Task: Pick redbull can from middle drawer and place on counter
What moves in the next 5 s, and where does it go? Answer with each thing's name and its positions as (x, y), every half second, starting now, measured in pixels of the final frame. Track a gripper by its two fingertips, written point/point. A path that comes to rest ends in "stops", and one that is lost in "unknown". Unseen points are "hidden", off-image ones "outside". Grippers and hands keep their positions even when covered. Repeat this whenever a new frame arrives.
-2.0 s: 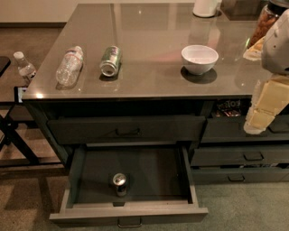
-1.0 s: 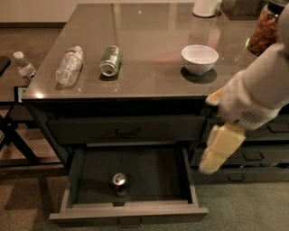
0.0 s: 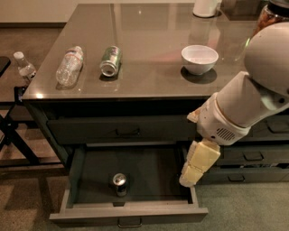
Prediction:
robot gripper: (185, 184)/(188, 117) (170, 201)/(177, 141) (161, 209)/(170, 154) (154, 214)/(165, 161) (144, 219)/(156, 169) (138, 218)/(150, 171) (135, 219)/(148, 173) (129, 217)/(144, 173) (125, 217)/(141, 173) (119, 210)/(135, 170) (116, 208)/(134, 169)

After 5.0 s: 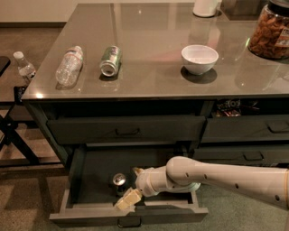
red bull can: (120, 185) (120, 185) (120, 185) (120, 185) (120, 185) (120, 185) (120, 185) (120, 185) (120, 185) (119, 183) (117, 177)
robot gripper: (116, 208)/(134, 169) (115, 203)/(133, 166) (114, 201)/(131, 165) (113, 200)/(130, 165) (111, 200)/(128, 166) (109, 200)/(127, 167) (108, 196)/(122, 170) (110, 189)/(117, 174) (111, 186)/(116, 175) (110, 182)/(115, 171) (107, 175)/(112, 164)

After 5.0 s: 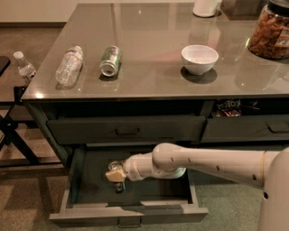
red bull can: (117, 177) (119, 169) (118, 166) (119, 162) (124, 155) (126, 152) (125, 145) (128, 128) (130, 118) (132, 105) (137, 81)
robot gripper: (107, 175)/(112, 164) (107, 166)/(112, 156) (107, 163)/(112, 153) (107, 159)/(113, 149) (112, 151)/(117, 142) (113, 148)/(119, 139) (112, 142)/(118, 132) (114, 125)/(120, 115) (115, 114)/(122, 104) (116, 101)/(124, 90) (120, 75)/(127, 65)

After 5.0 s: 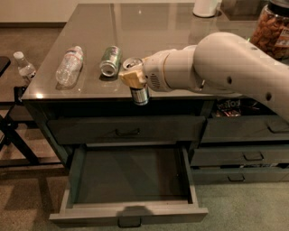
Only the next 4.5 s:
red bull can: (137, 81) (137, 75) (139, 61) (140, 51) (147, 47) (153, 49) (156, 56) (153, 57) stops
robot gripper: (120, 75)/(127, 65) (120, 69)/(128, 59) (122, 55)/(130, 44) (124, 43)/(132, 33) (132, 39)/(140, 30) (140, 40)/(147, 31) (144, 46)/(151, 37) (142, 47)/(149, 38) (141, 47)/(148, 39) (137, 52)/(150, 38)

